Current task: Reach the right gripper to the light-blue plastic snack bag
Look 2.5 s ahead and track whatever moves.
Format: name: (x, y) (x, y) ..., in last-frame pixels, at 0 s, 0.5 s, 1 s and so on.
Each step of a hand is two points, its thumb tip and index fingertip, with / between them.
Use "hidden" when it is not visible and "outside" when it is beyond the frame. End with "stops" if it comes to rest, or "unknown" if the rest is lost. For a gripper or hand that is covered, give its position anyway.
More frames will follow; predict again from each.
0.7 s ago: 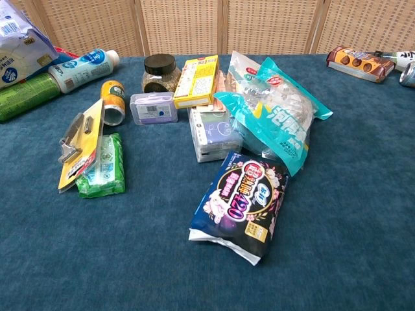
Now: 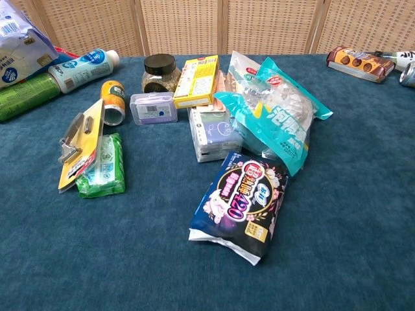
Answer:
light-blue plastic snack bag: (277, 115) (277, 115) (277, 115) (277, 115) (279, 115) (294, 119)
dark sanitary pad pack: (241, 205) (241, 205) (241, 205) (241, 205) (241, 205) (226, 210)
five-fingered robot hand: outside (318, 102)/(314, 52) (276, 133)/(274, 75) (270, 144)/(265, 79) (273, 143)/(270, 99) (272, 122)/(287, 97)

